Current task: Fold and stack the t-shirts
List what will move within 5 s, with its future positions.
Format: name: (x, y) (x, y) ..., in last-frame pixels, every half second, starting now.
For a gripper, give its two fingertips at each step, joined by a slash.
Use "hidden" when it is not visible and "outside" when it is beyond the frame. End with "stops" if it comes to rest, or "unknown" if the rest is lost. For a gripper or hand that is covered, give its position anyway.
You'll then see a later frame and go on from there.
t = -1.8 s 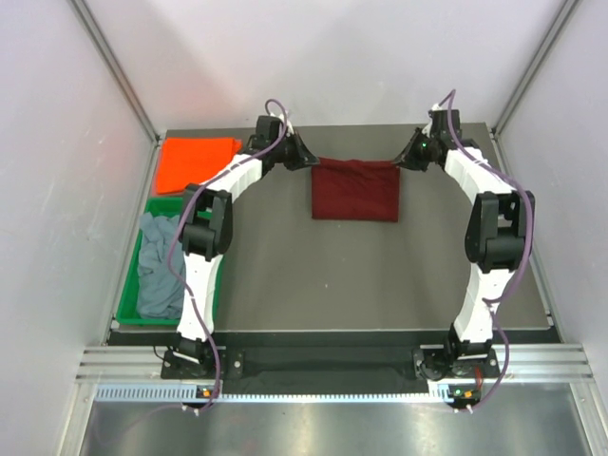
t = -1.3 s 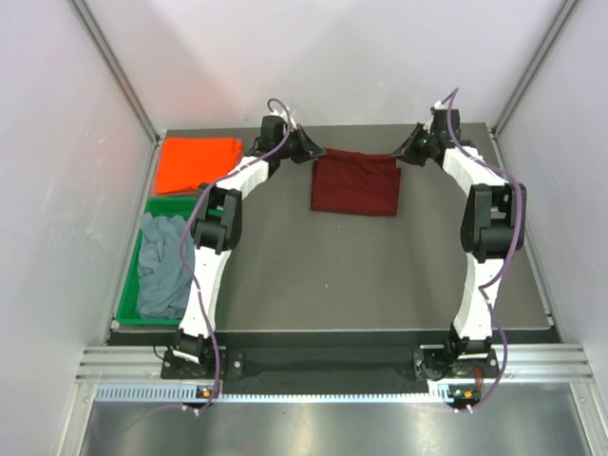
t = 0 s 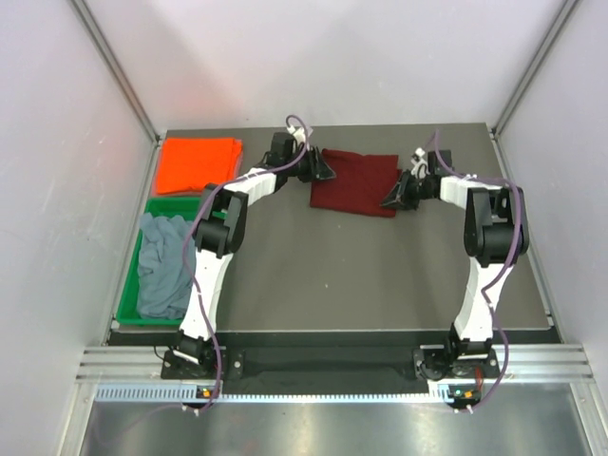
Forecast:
dark red t-shirt: (354, 183) (354, 183) (354, 183) (354, 183) (354, 183) (354, 185) (352, 192) (350, 200) stops
robot's left gripper: (328, 176)/(334, 175) (326, 164)/(332, 162) (330, 160)/(336, 157) (320, 144)/(325, 140) (303, 167)/(312, 164) (313, 198)/(321, 196) (316, 209)/(316, 209) (305, 232)/(311, 230) (302, 176)/(311, 176) (302, 180)/(313, 181) (304, 174)/(314, 175)
robot's right gripper: (382, 204)/(382, 205) (383, 194)/(384, 195) (384, 179)/(385, 180) (385, 176)/(387, 178) (390, 171)/(400, 178) (391, 204)/(403, 211) (396, 218)/(396, 218) (401, 232)/(406, 235) (393, 181)/(401, 184) (389, 184)/(396, 187) (388, 180)/(396, 183)

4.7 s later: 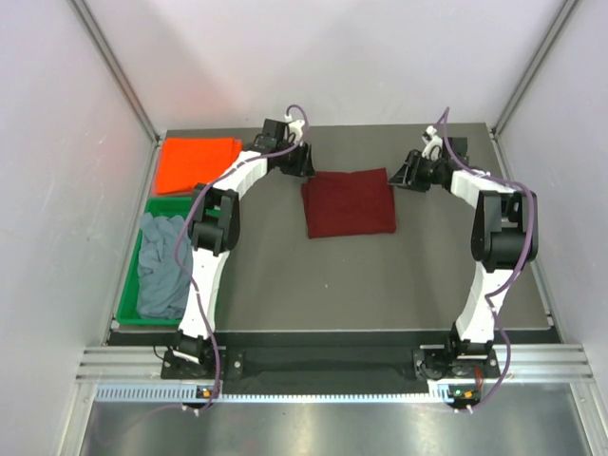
dark red t-shirt: (350, 203) (350, 203) (350, 203) (350, 203) (350, 203) (345, 200) (337, 198) (327, 197) (322, 197) (322, 197) (315, 194)
robot's left gripper: (304, 174)/(314, 175) (300, 172)/(309, 172) (295, 184)/(305, 180) (302, 192)/(312, 186) (312, 188)/(321, 183) (320, 185)/(320, 185) (309, 174)/(309, 174) (290, 180)/(291, 180) (273, 184)/(287, 177) (285, 184)/(296, 178) (287, 182)/(287, 182)
robot's right gripper: (388, 183)/(396, 185) (387, 182)/(394, 184) (383, 187)/(394, 191) (383, 192)/(395, 197) stops

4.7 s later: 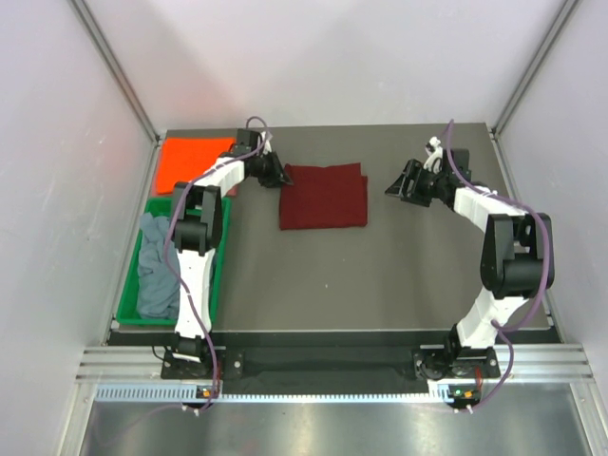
dark red t-shirt: (322, 197) (309, 191) (274, 177) (245, 167) (220, 159) (207, 154) (197, 151) (192, 163) stops
robot's left gripper: (290, 185)/(292, 184) (277, 173)/(277, 173) (249, 153)/(249, 153) (221, 141)/(221, 141) (192, 129)/(192, 129) (187, 126)/(187, 126) (165, 125)/(165, 125) (162, 138)/(180, 139) (179, 142)/(201, 141) (162, 141)/(184, 138) (220, 157)/(235, 156)

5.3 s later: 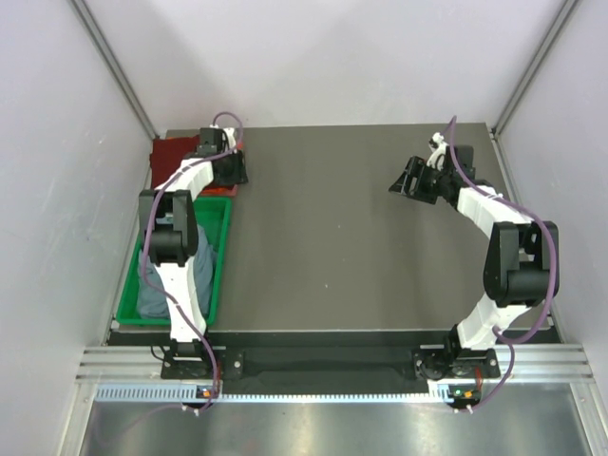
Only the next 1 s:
robot's left gripper: (234, 183)/(247, 182) (238, 164)/(252, 162) (307, 189)/(330, 195)
robot's right gripper: (390, 190)/(406, 195) (391, 192)/(407, 197) (398, 184)/(423, 185)

